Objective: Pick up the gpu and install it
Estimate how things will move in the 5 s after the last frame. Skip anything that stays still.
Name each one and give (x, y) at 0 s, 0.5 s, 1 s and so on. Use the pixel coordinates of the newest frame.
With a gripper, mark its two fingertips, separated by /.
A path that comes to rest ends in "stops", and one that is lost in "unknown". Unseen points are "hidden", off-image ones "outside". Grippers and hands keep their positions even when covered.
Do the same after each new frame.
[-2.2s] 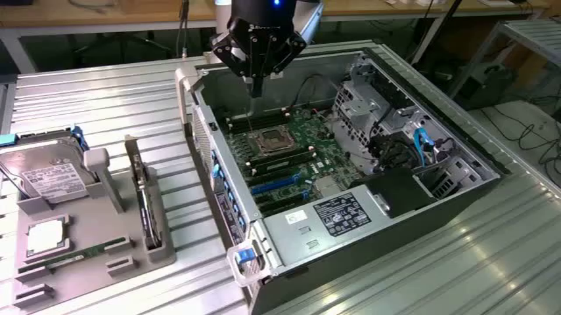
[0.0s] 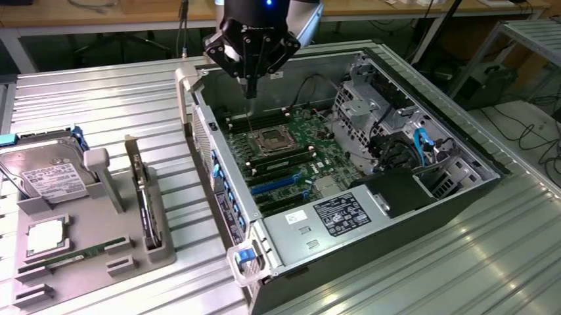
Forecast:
gripper: (250, 94)/(250, 94) (248, 95)/(247, 95) (245, 95)/(245, 96) (243, 96)/(242, 96) (240, 97)/(240, 97) (237, 98)/(237, 98) (235, 99)/(234, 99) (232, 99)/(232, 99) (230, 100)/(230, 100) (228, 101)/(227, 101) (225, 102)/(224, 102)

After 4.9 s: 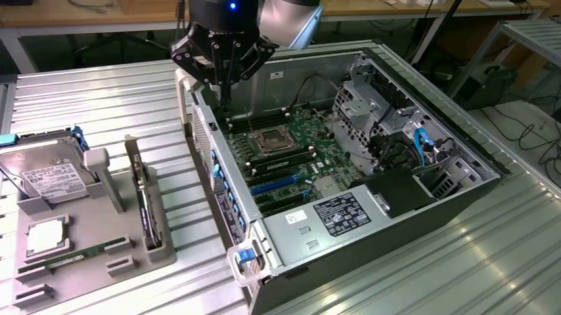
gripper: (225, 101)/(225, 101) (222, 103)/(222, 103) (219, 104)/(219, 104) (216, 105)/(215, 105) (212, 106)/(212, 106) (209, 108)/(208, 108) (205, 110)/(204, 110) (202, 111)/(201, 111) (199, 113)/(198, 113) (194, 115)/(193, 115) (188, 116)/(188, 116)

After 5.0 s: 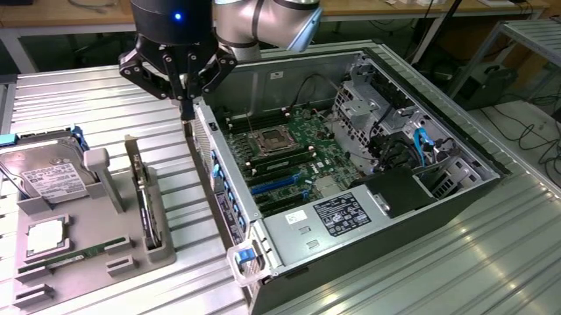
gripper: (188, 116)/(188, 116) (180, 118)/(180, 118) (173, 121)/(172, 121) (166, 122)/(165, 123) (157, 125)/(156, 125) (150, 127)/(149, 127) (146, 129)/(145, 129) (138, 130)/(138, 131) (130, 132)/(129, 132) (122, 134)/(121, 134) (114, 136)/(113, 136)

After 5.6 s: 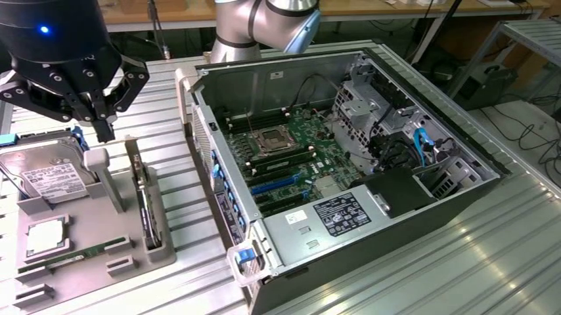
gripper: (108, 137)/(108, 137) (108, 137)/(108, 137) (108, 137)/(108, 137) (113, 136)/(103, 139) (123, 134)/(91, 140) (128, 132)/(85, 141) (131, 137)/(87, 147) (133, 141)/(89, 151) (135, 145)/(91, 155) (136, 150)/(94, 160) (139, 156)/(97, 167)

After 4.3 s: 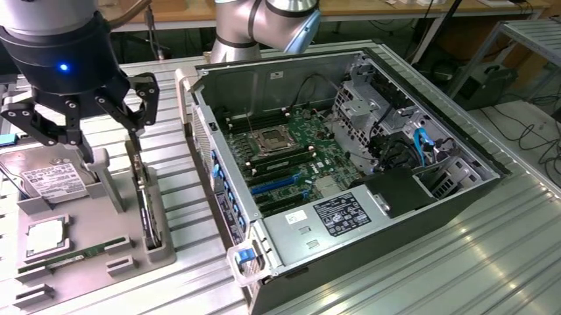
gripper: (136, 148)/(93, 158) (138, 155)/(97, 165) (139, 158)/(98, 168) (140, 160)/(100, 171) (141, 162)/(101, 173) (143, 166)/(103, 176) (144, 169)/(105, 180) (145, 173)/(106, 184) (146, 177)/(108, 188) (150, 180)/(112, 191) (151, 184)/(114, 195)

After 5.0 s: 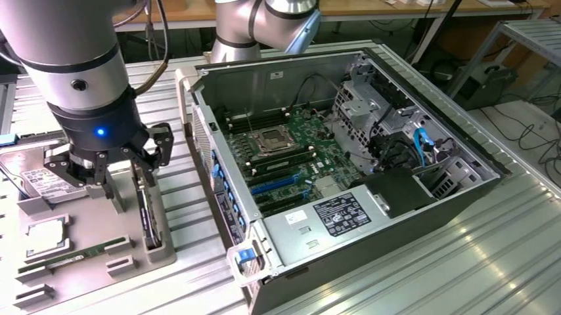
gripper: (151, 184)/(114, 195) (152, 187)/(115, 197) (153, 190)/(117, 200) (154, 194)/(119, 204) (155, 196)/(120, 207) (156, 200)/(122, 210) (157, 202)/(123, 212) (158, 204)/(124, 214) stops

